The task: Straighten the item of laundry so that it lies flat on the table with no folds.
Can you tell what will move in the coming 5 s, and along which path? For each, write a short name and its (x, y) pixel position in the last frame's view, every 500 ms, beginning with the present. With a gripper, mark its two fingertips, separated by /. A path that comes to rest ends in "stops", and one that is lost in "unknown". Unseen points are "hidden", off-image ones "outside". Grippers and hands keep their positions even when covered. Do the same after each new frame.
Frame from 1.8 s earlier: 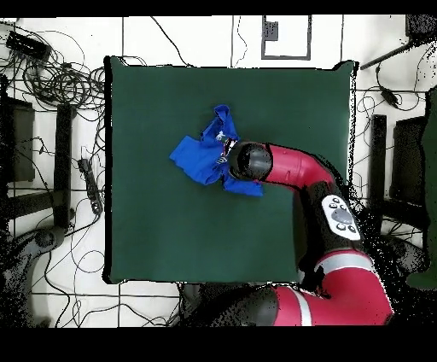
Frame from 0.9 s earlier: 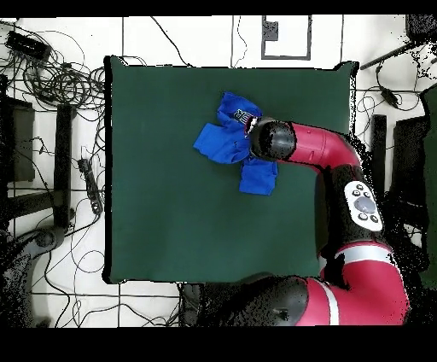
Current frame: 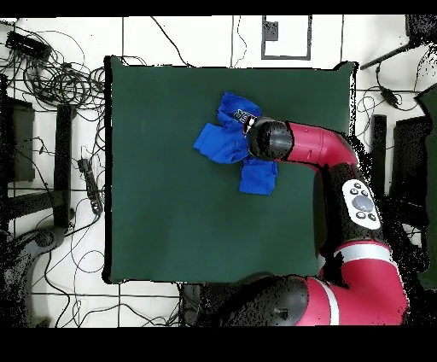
gripper: (256, 123)/(268, 127) (253, 120)/(267, 123) (239, 112)/(253, 115) (219, 113)/(233, 115) (203, 116)/(218, 118) (197, 121)/(211, 122) (198, 132)/(211, 134) (200, 138)/(212, 140) (200, 138)/(212, 140) (208, 136)/(208, 136) (207, 137)/(207, 137)

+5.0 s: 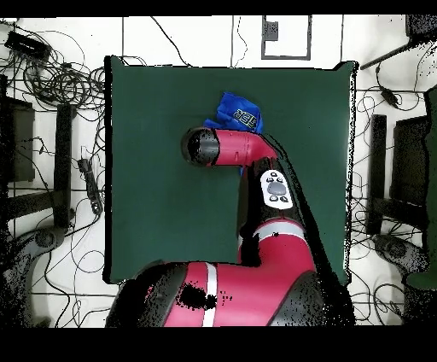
blue T-shirt: (241, 141) (230, 145) (214, 147) (211, 148) (210, 149) (206, 156) (205, 163) (202, 167) (194, 173) (182, 177) (182, 177)
gripper: (207, 137)/(207, 137) (192, 147)/(192, 147) (171, 148)/(171, 148) (170, 145)/(170, 145) (171, 148)/(171, 148) (173, 170)/(173, 170) (183, 177)/(183, 177) (178, 186)/(178, 186) (158, 190)/(158, 190) (138, 196)/(144, 198) (137, 194)/(150, 198)

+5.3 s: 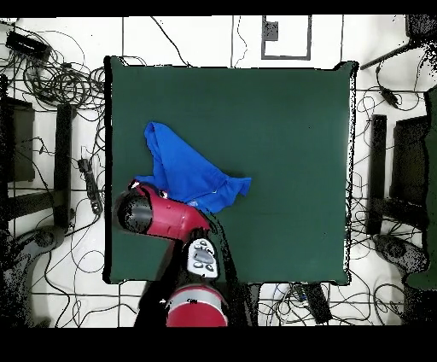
gripper: (148, 186)/(160, 191) (174, 169)/(186, 175) (185, 156)/(197, 162) (196, 165)/(208, 171) (217, 175)/(229, 181) (222, 174)/(235, 180) (215, 177)/(227, 182) (207, 179)/(220, 183) (205, 186)/(217, 190) (208, 190)/(208, 190) (208, 186)/(208, 186)

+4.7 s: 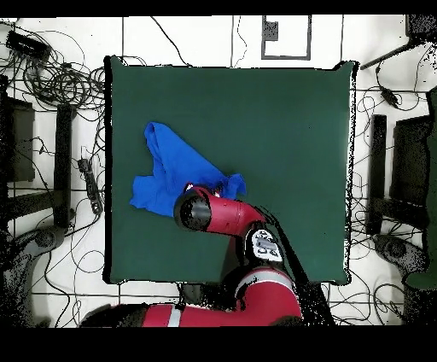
blue T-shirt: (182, 177) (182, 177) (183, 177) (187, 176) (194, 171) (200, 168) stops
gripper: (207, 189)/(207, 189) (210, 183)/(210, 183) (216, 179)/(216, 179) (228, 161)/(228, 161) (242, 141)/(242, 141) (243, 133)/(243, 133) (241, 130)/(247, 133) (241, 125)/(252, 131) (243, 119)/(256, 125) (236, 126)/(250, 132) (234, 135)/(247, 142)

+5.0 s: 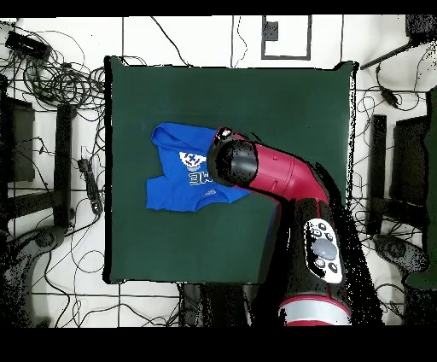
gripper: (234, 135)/(247, 142) (233, 139)/(246, 145) (233, 141)/(245, 147) (231, 147)/(243, 152) (225, 156)/(237, 161) (221, 164)/(232, 169) stops

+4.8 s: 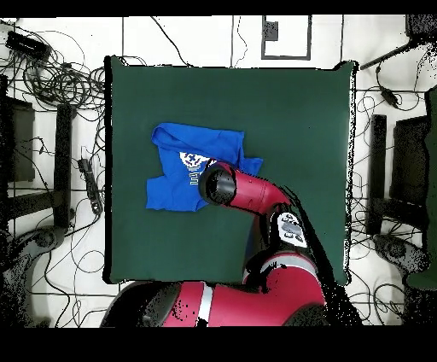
blue T-shirt: (201, 167) (201, 166) (202, 164) (203, 159) (205, 155) (206, 154) (206, 154) (207, 150) (210, 140) (210, 136) (212, 133)
gripper: (221, 164)/(233, 169) (221, 162)/(233, 167) (221, 159)/(233, 164) (223, 149)/(235, 154) (225, 145)/(236, 150) (225, 144)/(237, 149) (225, 144)/(237, 149) (226, 138)/(237, 143) (227, 126)/(239, 130) (227, 120)/(239, 125) (229, 119)/(241, 124)

